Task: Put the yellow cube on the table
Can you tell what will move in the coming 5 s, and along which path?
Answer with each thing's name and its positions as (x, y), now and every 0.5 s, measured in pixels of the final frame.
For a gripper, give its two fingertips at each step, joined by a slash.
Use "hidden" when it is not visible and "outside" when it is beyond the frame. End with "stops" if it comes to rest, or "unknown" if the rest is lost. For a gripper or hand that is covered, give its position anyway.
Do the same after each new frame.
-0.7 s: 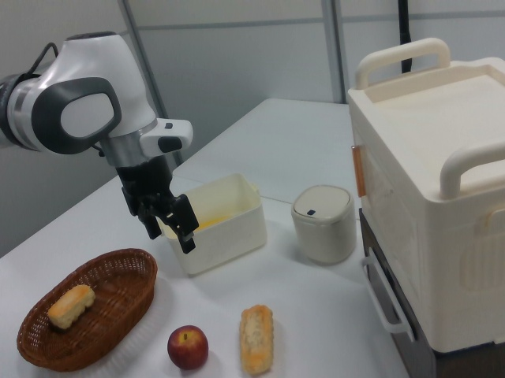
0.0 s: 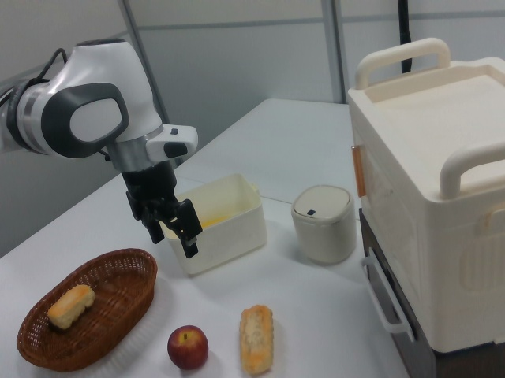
gripper: (192, 254)/(161, 241) (192, 255)/(161, 242) (192, 266)/(160, 254) (227, 283)/(187, 278) (253, 313)/(212, 311) (277, 327)/(236, 320) outside/(288, 376) outside outside outside outside

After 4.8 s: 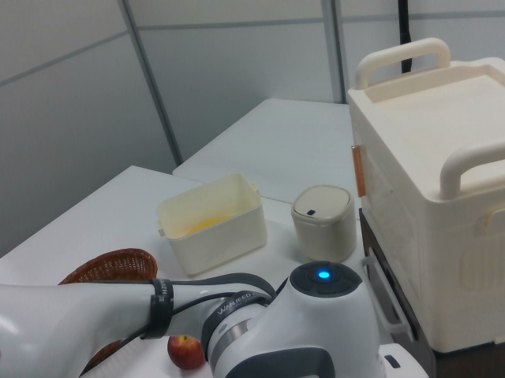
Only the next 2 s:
gripper: outside outside (317, 362)/(281, 350) (287, 313)/(251, 300) (225, 269)/(195, 260)

